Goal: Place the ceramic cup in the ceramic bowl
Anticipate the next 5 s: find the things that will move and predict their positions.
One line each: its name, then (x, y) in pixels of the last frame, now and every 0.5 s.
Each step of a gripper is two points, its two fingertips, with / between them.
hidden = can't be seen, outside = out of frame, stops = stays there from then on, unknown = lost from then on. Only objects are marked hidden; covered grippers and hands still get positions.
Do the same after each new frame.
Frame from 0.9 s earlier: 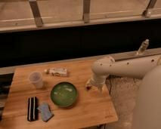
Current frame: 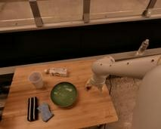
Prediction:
robot's right gripper: (87, 87)/(101, 92) (87, 87)/(101, 92) (87, 87)/(101, 92) (84, 82)/(98, 86) (71, 73)/(85, 75) (64, 71)/(79, 72) (64, 71)/(78, 72) (54, 65)/(69, 64) (33, 65)/(49, 60) (34, 71)/(49, 66) (37, 75)/(51, 72)

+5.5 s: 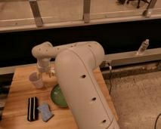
white cup: (37, 80) (37, 82) (37, 73) (42, 64) (53, 64) (63, 73) (62, 81) (61, 87) (60, 89) (60, 90) (63, 90)
robot's right gripper: (40, 79)/(49, 77) (43, 79)/(44, 79) (42, 74)/(43, 73) (48, 61)/(49, 61) (60, 62)/(61, 62) (70, 72)/(71, 72) (69, 79)/(70, 79) (67, 85)/(68, 85) (64, 88)/(70, 87) (58, 89)/(74, 86) (55, 89)/(73, 86)

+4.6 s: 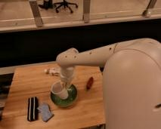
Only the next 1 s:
white cup: (60, 90) (64, 90) (64, 90)
robot's right gripper: (57, 89)/(74, 86) (55, 89)/(73, 85) (59, 80)/(77, 78)

